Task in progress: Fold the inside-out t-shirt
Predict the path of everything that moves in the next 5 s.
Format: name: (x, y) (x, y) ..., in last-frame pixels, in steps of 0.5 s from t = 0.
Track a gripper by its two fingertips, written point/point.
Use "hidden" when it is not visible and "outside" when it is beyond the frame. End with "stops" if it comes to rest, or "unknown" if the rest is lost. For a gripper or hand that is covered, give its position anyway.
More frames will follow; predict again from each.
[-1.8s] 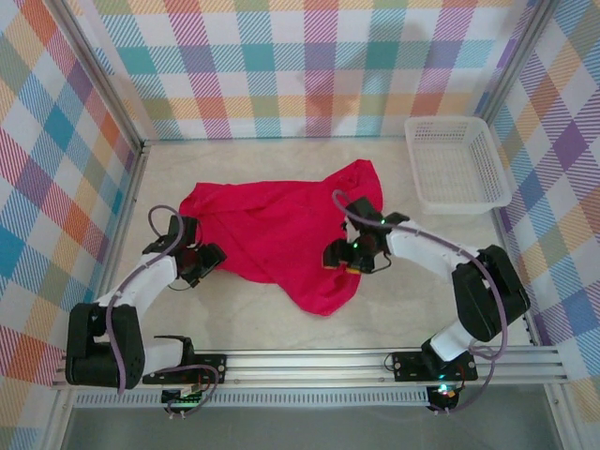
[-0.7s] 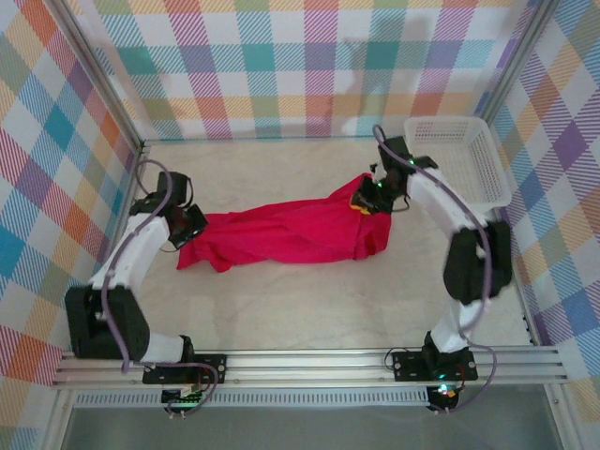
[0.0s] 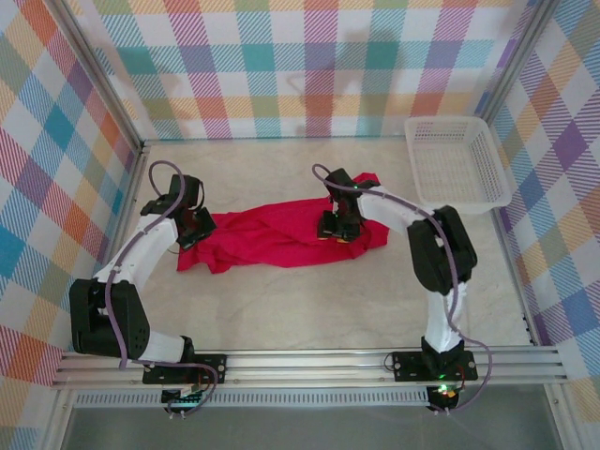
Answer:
robot's left gripper: (203, 234)/(203, 233) (193, 234)/(193, 234) (217, 248)/(232, 244) (307, 246)/(323, 250) (313, 244)/(314, 244) (313, 243)/(314, 243) (312, 245)/(313, 245) (311, 246)/(311, 247) (309, 245)/(310, 245) (306, 240)/(306, 240) (305, 239)/(306, 239)
robot's right gripper: (323, 236)/(337, 238) (351, 220)/(352, 220) (341, 218)/(341, 219) (340, 219)/(340, 219) (348, 209)/(348, 209) (341, 210)/(348, 212) (328, 233)/(337, 236) (328, 233)/(343, 238) (336, 231)/(337, 231) (340, 203)/(340, 203) (321, 234)/(339, 242)

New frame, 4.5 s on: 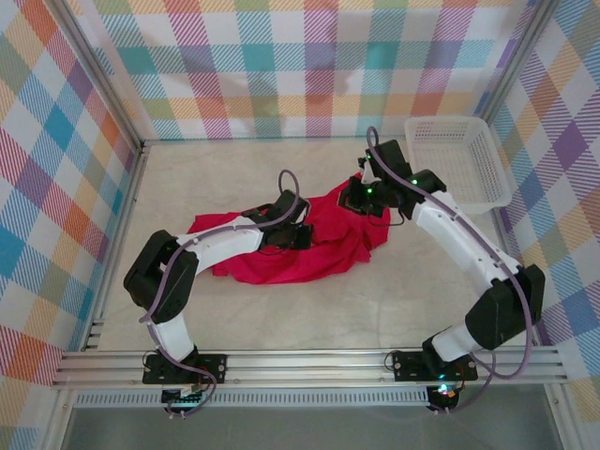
robot's left gripper: (306, 240)/(306, 240) (305, 239)/(306, 239) (303, 240)/(303, 240) (302, 230)/(303, 230) (297, 236)/(310, 237) (309, 226)/(323, 228) (318, 218)/(318, 219) (313, 195)/(314, 195) (318, 194)/(318, 194) stops
robot's right gripper: (340, 203)/(341, 203) (321, 234)/(339, 241) (327, 231)/(328, 232) (332, 205)/(333, 205) (327, 207)/(328, 208) (324, 206)/(325, 206) (324, 208)/(325, 209) (334, 212)/(335, 213) (323, 230)/(327, 234) (331, 207)/(339, 213) (318, 200)/(325, 205)

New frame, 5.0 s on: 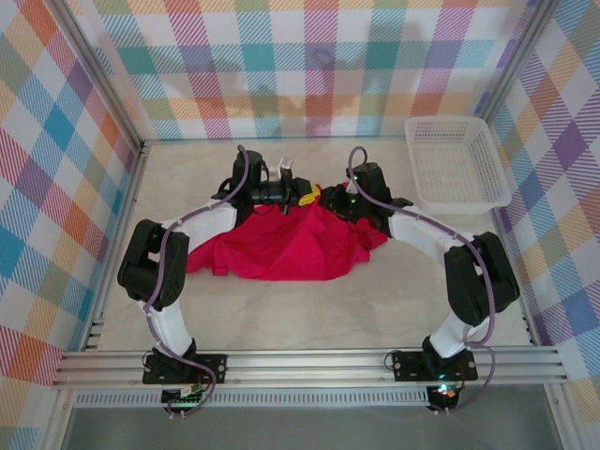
robot's left gripper: (318, 192)/(318, 192) (307, 187)/(308, 187) (307, 195)/(307, 195) (307, 195)/(307, 195) (306, 197)/(306, 196) (301, 206)/(305, 200) (236, 217)/(246, 208) (204, 273)/(215, 265) (207, 275)/(214, 261) (210, 266)/(215, 255) (215, 268)/(215, 267)
robot's right gripper: (318, 200)/(325, 205) (331, 197)/(332, 197) (338, 206)/(340, 207) (315, 217)/(329, 222) (332, 207)/(332, 207) (341, 218)/(342, 218) (384, 237)/(385, 237) (380, 243)/(381, 244) (379, 238)/(379, 238) (377, 238)/(378, 238) (375, 227)/(376, 227)

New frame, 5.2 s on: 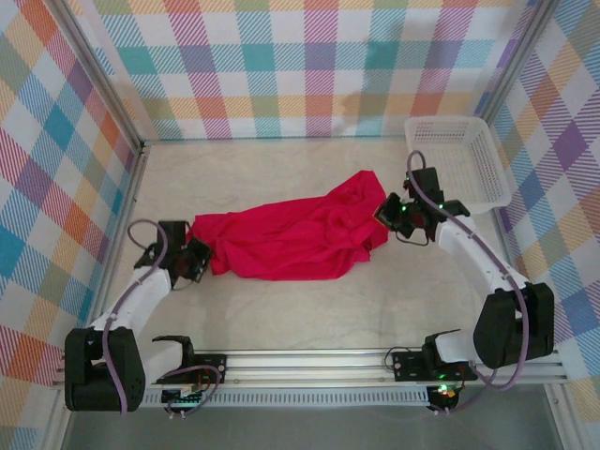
red t-shirt: (295, 233) (301, 219) (304, 212) (295, 228) (295, 228) (295, 228) (295, 228) (295, 227) (292, 191) (270, 144) (263, 158)
robot's left gripper: (209, 256)/(210, 256) (148, 143)/(148, 143) (199, 196)/(200, 196) (193, 278)/(207, 264) (199, 267)/(208, 257) (201, 262)/(208, 254) (202, 262)/(207, 256) (203, 253)/(203, 253) (178, 145)/(179, 144) (96, 68)/(96, 68) (36, 54)/(36, 53)
robot's right gripper: (378, 216)/(378, 216) (437, 155)/(437, 156) (419, 203)/(420, 204) (417, 242)/(417, 242) (417, 241)/(418, 242) (418, 238)/(419, 239) (419, 237)/(419, 237) (420, 233)/(420, 234) (428, 163)/(429, 163) (457, 83)/(457, 84) (497, 87)/(497, 88)

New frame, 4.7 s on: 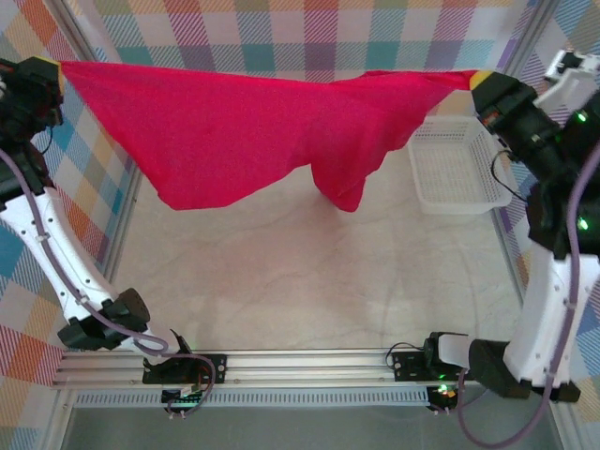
red t-shirt: (258, 125) (267, 180) (276, 212) (284, 208) (292, 205) (298, 205) (296, 216) (295, 224) (294, 232) (291, 242) (290, 246)
robot's left gripper: (54, 64)/(54, 63) (58, 62)/(58, 62) (152, 65)/(152, 64) (129, 19)/(129, 19) (193, 218)/(193, 218) (191, 257)/(191, 257) (170, 261)/(170, 260) (158, 250)/(164, 233) (220, 209)/(230, 198) (206, 247)/(214, 234) (217, 196)/(228, 184)
robot's right gripper: (478, 76)/(479, 76) (466, 94)/(467, 95) (443, 71)/(444, 72) (450, 35)/(451, 35) (388, 219)/(388, 220) (391, 264)/(392, 264) (402, 284)/(403, 285) (398, 263)/(409, 273) (356, 221)/(366, 229) (352, 261)/(361, 267) (346, 192)/(354, 196)

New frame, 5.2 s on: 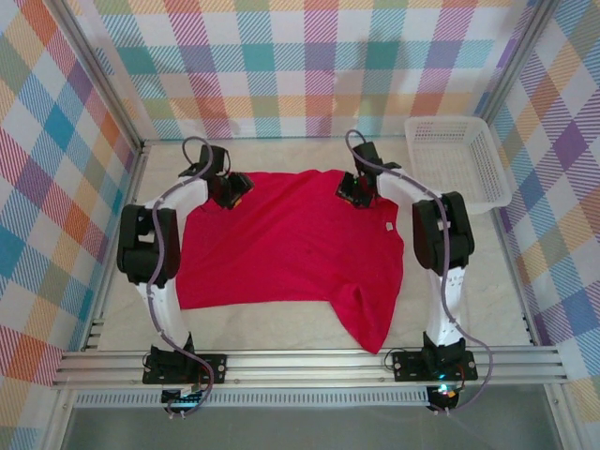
red t-shirt: (290, 246) (288, 252) (285, 258) (285, 259) (285, 260) (283, 271) (283, 271) (283, 271) (284, 268) (286, 259) (287, 251)
robot's left gripper: (239, 198)/(249, 188) (213, 241)/(223, 230) (211, 240)/(221, 229) (213, 239)/(223, 229) (213, 245)/(223, 235) (213, 246)/(223, 236) (213, 246)/(222, 236) (213, 246)/(222, 237) (213, 247)/(222, 237) (212, 251)/(222, 241) (210, 242)/(220, 232)
robot's right gripper: (339, 195)/(345, 198) (328, 241)/(340, 245) (349, 174)/(365, 181) (341, 203)/(345, 205) (336, 203)/(336, 203) (319, 244)/(338, 245) (327, 227)/(347, 227) (312, 238)/(331, 239) (313, 232)/(314, 232) (322, 132)/(326, 132) (319, 185)/(341, 181)

